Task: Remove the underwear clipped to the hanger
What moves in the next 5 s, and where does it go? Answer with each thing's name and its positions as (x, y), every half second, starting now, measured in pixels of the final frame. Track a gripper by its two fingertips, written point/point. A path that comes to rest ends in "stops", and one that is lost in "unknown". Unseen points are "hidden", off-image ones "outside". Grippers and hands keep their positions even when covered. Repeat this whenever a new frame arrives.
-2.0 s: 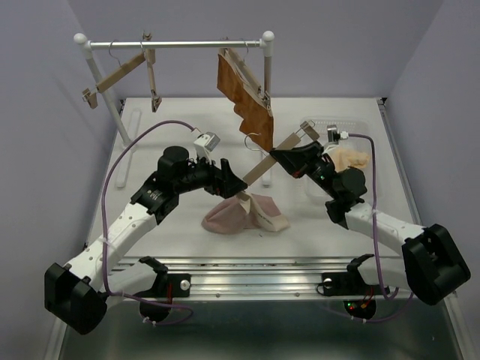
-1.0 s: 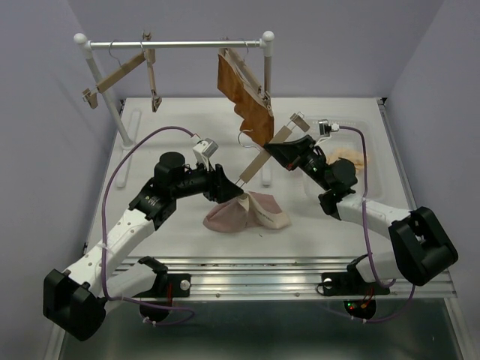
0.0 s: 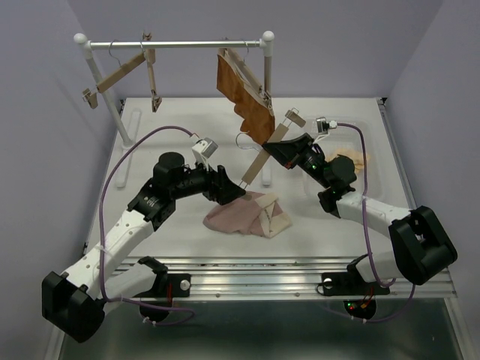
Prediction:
pink underwear: (247, 214) (247, 214) (247, 214) (247, 214) (247, 214) (247, 214) (249, 212) (282, 158) (314, 146) (325, 156) (328, 157)
brown underwear: (247, 101) (247, 101) (247, 101) (244, 100) (233, 99) (228, 106) (232, 98) (236, 101) (236, 107) (237, 106) (239, 101)
wooden clip hanger: (265, 155) (265, 155) (262, 155) (247, 151) (215, 158) (198, 168) (188, 170) (186, 156) (186, 134) (184, 102) (180, 65)
wooden clip hanger: (247, 74) (247, 74) (248, 73) (246, 73) (234, 72) (229, 73) (230, 72) (232, 74) (234, 75) stops
robot's left gripper: (230, 181)/(245, 190) (238, 166)/(252, 175) (255, 175)/(255, 175) (240, 165)/(240, 165) (211, 177)/(212, 177) (196, 187)/(198, 186) (188, 188)/(190, 188) (188, 175)/(190, 174) (187, 149)/(189, 148) (184, 119)/(186, 118) (178, 82)/(181, 82)
robot's right gripper: (263, 143)/(263, 142) (261, 145)/(262, 144) (260, 145)/(260, 145) (255, 150)/(259, 144) (250, 168)/(263, 159) (234, 220)/(245, 200) (245, 211)/(245, 211) (288, 141)/(288, 141) (331, 121)/(345, 122) (317, 128)/(345, 130) (319, 126)/(348, 129)

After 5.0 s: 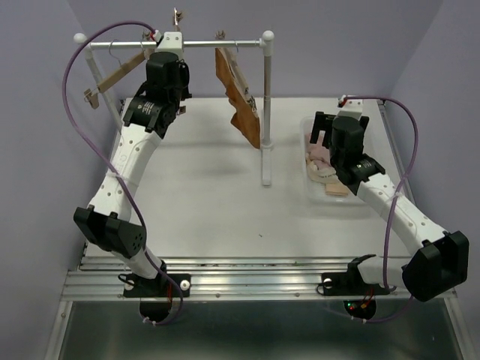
brown underwear: (239, 101) (242, 102) (240, 97) (241, 101) (242, 99) (244, 103) (240, 101) (231, 105) (236, 103) (231, 102) (226, 117)
wooden clip hanger: (179, 63) (176, 59) (171, 63) (171, 74) (175, 71) hidden (170, 71) stops
wooden clip hanger: (237, 72) (238, 74) (237, 71) (238, 73) (239, 71) (239, 73) (238, 72) (231, 70) (238, 68) (233, 68) (228, 89)
robot's left gripper: (178, 82)/(181, 82) (173, 76)/(176, 76) (169, 76)/(172, 76) (157, 76)/(186, 74) (163, 71)/(193, 67) (210, 73)/(239, 70) (223, 81)/(249, 77) (231, 75)/(232, 74) (234, 74)/(237, 74) (229, 73)/(232, 73) (224, 87)/(227, 87)
robot's right gripper: (319, 126)/(348, 129) (319, 126)/(348, 129) (319, 129)/(347, 131) (317, 128)/(346, 130) (317, 130)/(346, 132) (321, 132)/(349, 134) (321, 132)/(350, 134) (320, 132)/(349, 135) (320, 132)/(348, 134) (317, 134)/(346, 135) (312, 135)/(341, 134)

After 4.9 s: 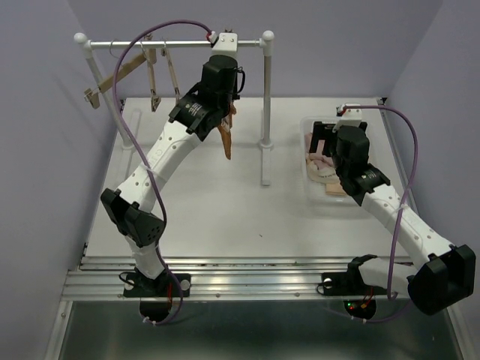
brown underwear: (227, 107) (224, 157) (234, 194) (236, 205) (235, 208) (227, 218) (217, 224) (223, 220) (237, 208) (241, 205) (241, 207)
wooden clip hanger: (228, 77) (226, 136) (230, 175) (234, 187) (235, 189) (235, 190) (233, 186) (239, 171) (249, 152) (258, 148) (262, 150)
robot's left gripper: (225, 81)/(228, 81) (218, 129)/(221, 130) (228, 177)/(230, 179) (232, 188)/(234, 191) (234, 190)/(235, 193) (233, 192)/(235, 194) (231, 188)/(233, 190) (236, 174)/(239, 175) (252, 155)/(254, 156) (257, 153)/(259, 154) (261, 155)/(263, 156)
robot's right gripper: (315, 134)/(343, 134) (292, 154)/(315, 141) (284, 179)/(291, 153) (286, 173)/(281, 144) (279, 181)/(270, 155) (271, 172)/(269, 165) (270, 178)/(266, 152) (265, 158)/(281, 136) (260, 157)/(274, 149) (268, 141)/(277, 137) (261, 138)/(265, 134)

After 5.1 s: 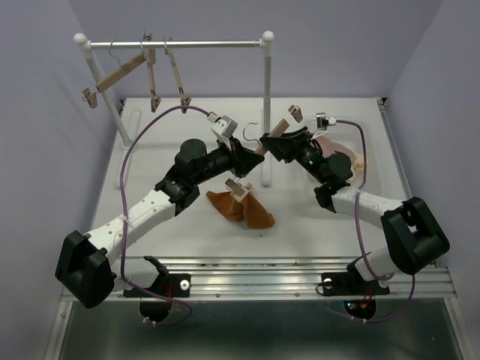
brown underwear: (241, 208) (247, 209) (247, 207) (250, 205) (248, 205) (248, 203) (245, 196) (247, 200) (253, 202) stops
wooden clip hanger: (263, 150) (271, 143) (278, 142) (279, 142) (271, 141) (266, 136) stops
robot's left gripper: (262, 155)/(264, 156) (261, 150)/(270, 158) (244, 149)/(261, 158) (238, 161)/(253, 169) (240, 166)/(254, 174) (241, 168)/(254, 176) (240, 168)/(252, 175) (244, 173)/(244, 173) (235, 168)/(249, 175) (243, 152)/(258, 161) (264, 152)/(266, 154)
robot's right gripper: (261, 137)/(264, 134) (266, 133)/(266, 132) (273, 131)/(273, 131) (275, 131)/(276, 130) (268, 130)/(268, 129) (264, 123)/(264, 123) (265, 121)/(266, 121) (265, 120)/(265, 120) (264, 122)/(265, 121) (263, 126)/(263, 125) (263, 126)/(263, 126)

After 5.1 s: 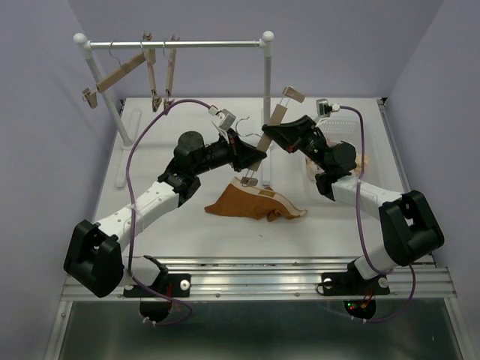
brown underwear: (253, 202) (253, 202) (254, 203) (257, 204) (281, 177) (320, 143) (321, 152) stops
wooden clip hanger: (268, 137) (239, 127) (201, 154) (195, 159) (197, 157) (201, 148) (208, 122) (212, 87) (205, 59) (197, 50) (193, 48)
robot's left gripper: (265, 153)/(265, 153) (240, 142)/(241, 143) (202, 170)/(205, 169) (198, 172)/(201, 171) (199, 170)/(201, 170) (202, 164)/(205, 164) (208, 137)/(211, 137) (212, 100)/(214, 100) (202, 75)/(205, 75) (194, 66)/(197, 66) (190, 64)/(193, 64)
robot's right gripper: (263, 126)/(263, 125) (257, 141)/(267, 133) (234, 206)/(245, 186) (253, 203)/(253, 202) (282, 146)/(282, 146) (320, 128)/(347, 130) (317, 125)/(346, 127) stops

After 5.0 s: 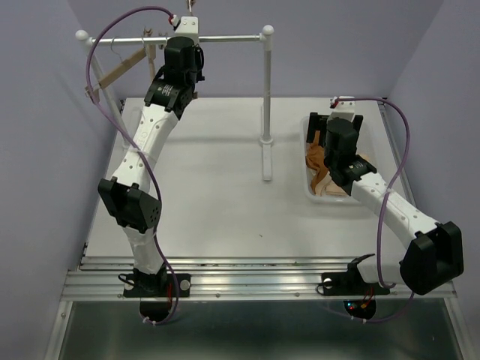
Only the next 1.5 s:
wooden clip hanger: (193, 47) (196, 53) (197, 62) (197, 69)
robot's left gripper: (190, 64)/(193, 64) (193, 68)/(196, 68) (186, 70)/(205, 70) (170, 78)/(200, 74)

